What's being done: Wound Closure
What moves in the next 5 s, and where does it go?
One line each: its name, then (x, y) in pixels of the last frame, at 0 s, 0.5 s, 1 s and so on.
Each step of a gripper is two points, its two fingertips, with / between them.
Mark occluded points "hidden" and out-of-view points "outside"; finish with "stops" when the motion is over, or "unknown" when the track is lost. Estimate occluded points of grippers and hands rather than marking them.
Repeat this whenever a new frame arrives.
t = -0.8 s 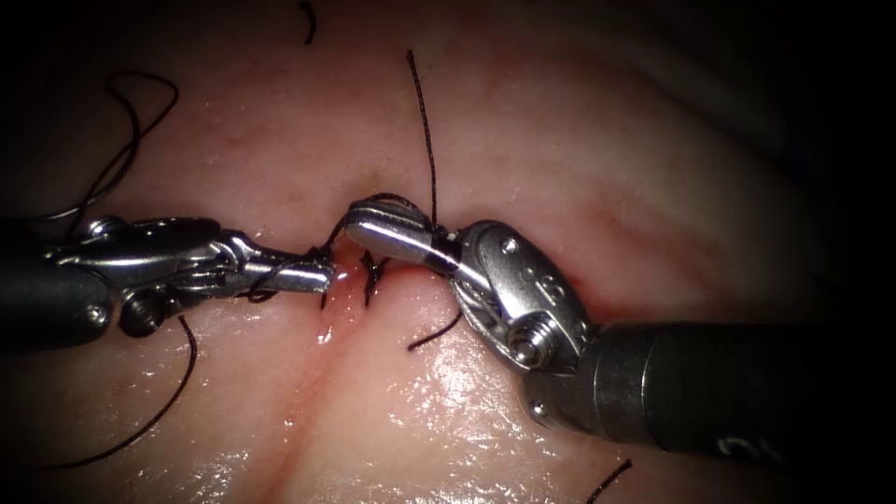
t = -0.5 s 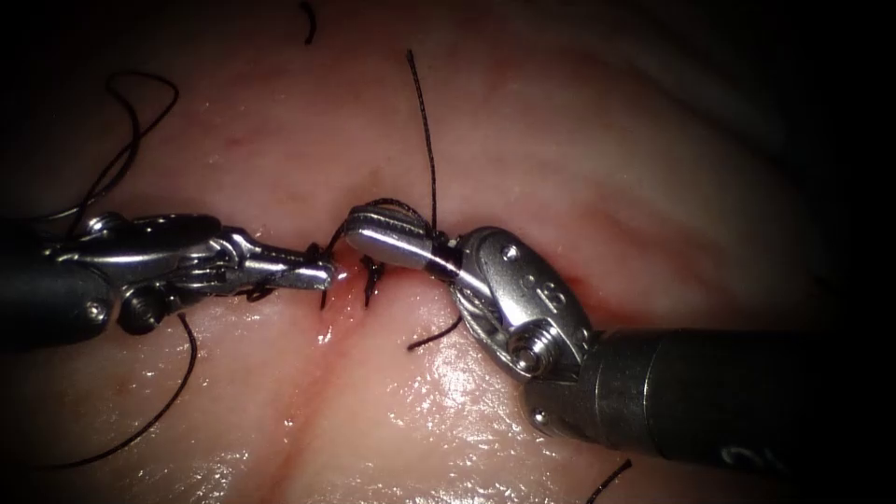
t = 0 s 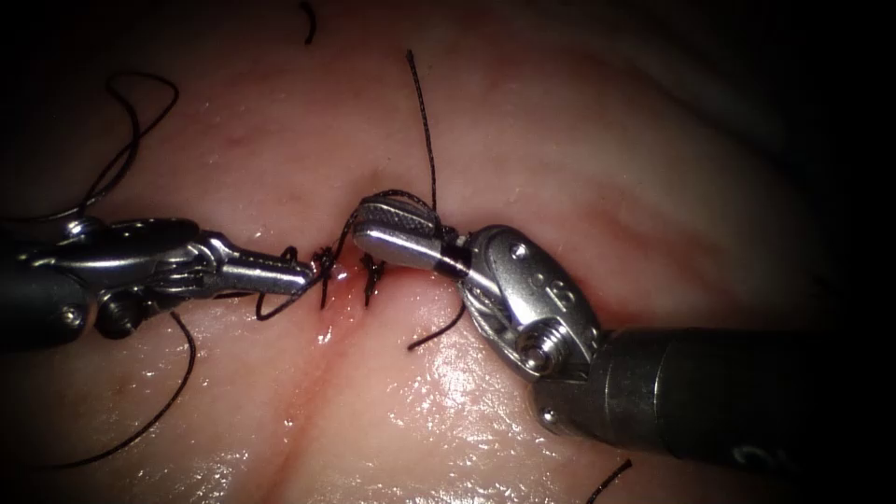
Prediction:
black suture thread: (244, 260) (234, 245) (224, 235) (214, 235) (211, 237) (218, 241) (224, 245) (228, 250) (235, 249) (239, 251) (240, 255)
left gripper: (314, 273)/(308, 287) (252, 242)/(246, 256) (197, 209)/(190, 223) (153, 188)/(146, 203) (158, 175)/(151, 191) (223, 138)/(217, 154) (288, 101)/(283, 116) (332, 115)/(326, 129) (346, 225)/(340, 239) (346, 304)/(338, 320) (342, 313)/(333, 331)
right gripper: (358, 211)/(354, 232) (412, 189)/(401, 249) (446, 183)/(431, 266) (453, 191)/(437, 270) (441, 187)/(426, 252) (394, 189)/(384, 229) (347, 192)/(343, 206) (319, 206)/(316, 222) (336, 162)/(333, 178) (342, 142)/(339, 159) (330, 162)/(326, 178)

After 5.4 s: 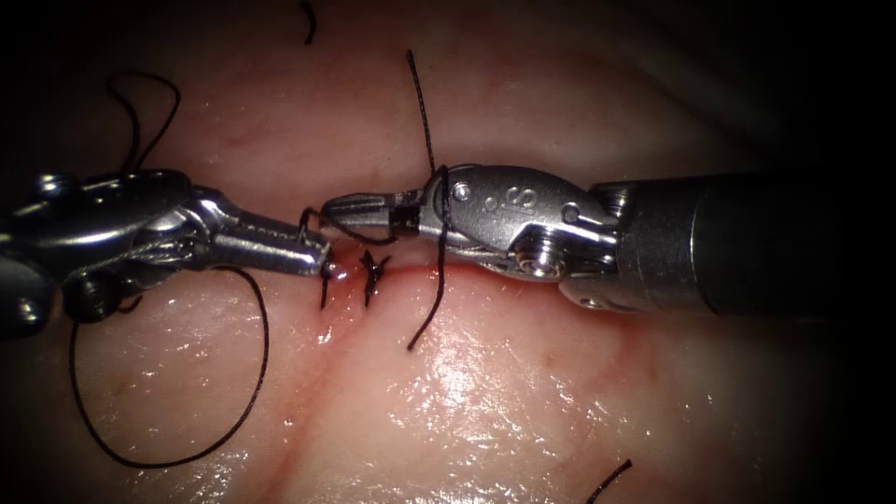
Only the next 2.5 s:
left gripper: (330, 248)/(322, 267) (352, 180)/(343, 197) (352, 167)/(343, 183) (346, 211)/(338, 225) (362, 273)/(355, 287) (381, 301)/(374, 315)
right gripper: (325, 206)/(322, 221) (317, 270)/(320, 285) (305, 295)/(311, 311) (298, 242)/(300, 271) (316, 161)/(298, 222) (336, 157)/(300, 238)

